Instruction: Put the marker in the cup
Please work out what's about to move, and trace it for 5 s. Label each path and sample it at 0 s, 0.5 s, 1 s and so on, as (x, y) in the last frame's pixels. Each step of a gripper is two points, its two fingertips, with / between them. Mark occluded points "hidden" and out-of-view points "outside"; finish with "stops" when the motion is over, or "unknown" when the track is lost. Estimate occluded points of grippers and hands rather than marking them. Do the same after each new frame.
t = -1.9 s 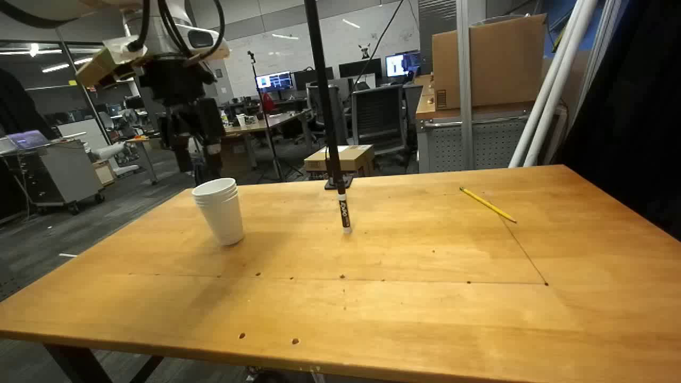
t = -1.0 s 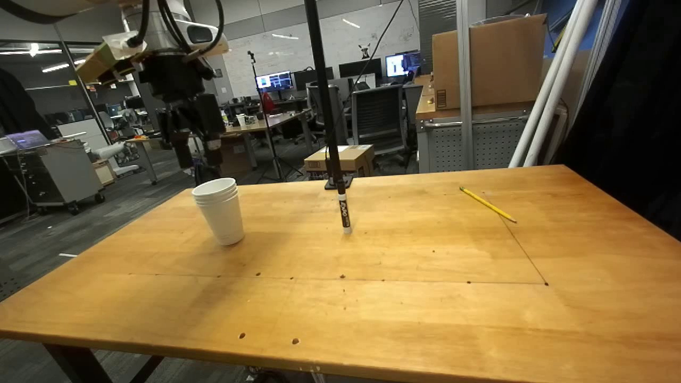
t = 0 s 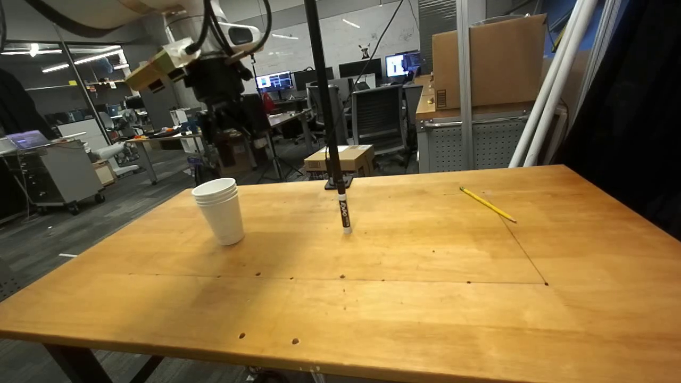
gripper: (262, 162)/(232, 167) (303, 157)/(269, 159) (330, 149)/(292, 155) (360, 151)/(320, 157) (370, 162)/(331, 167) (370, 168)/(333, 172) (359, 174)/(324, 177) (356, 184)/(321, 187) (356, 191)/(321, 192) (359, 188)/(323, 189) (360, 190)/(330, 192)

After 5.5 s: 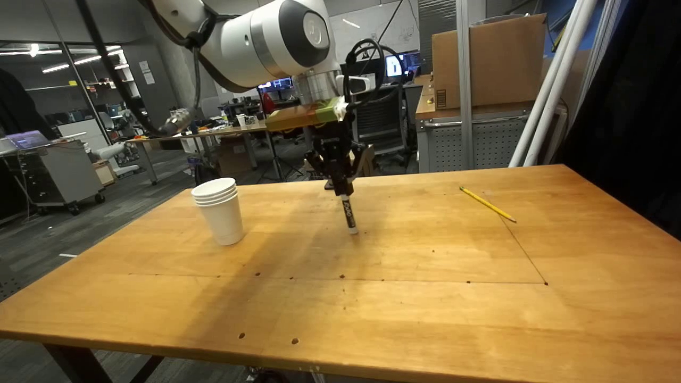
black and white Expo marker: (348, 209) (337, 200) (327, 191) (289, 163) (249, 139) (222, 129) (206, 129) (199, 131) (204, 159) (211, 193) (215, 213)
gripper: (350, 196)/(343, 196) (349, 196)/(344, 196) (331, 180)/(326, 180) (285, 143)/(281, 144) (242, 118)/(239, 120) (216, 111)/(213, 113) (203, 111)/(201, 112) (198, 111)/(196, 112) (199, 121)/(195, 122) (204, 123)/(193, 128) (206, 121)/(194, 126)

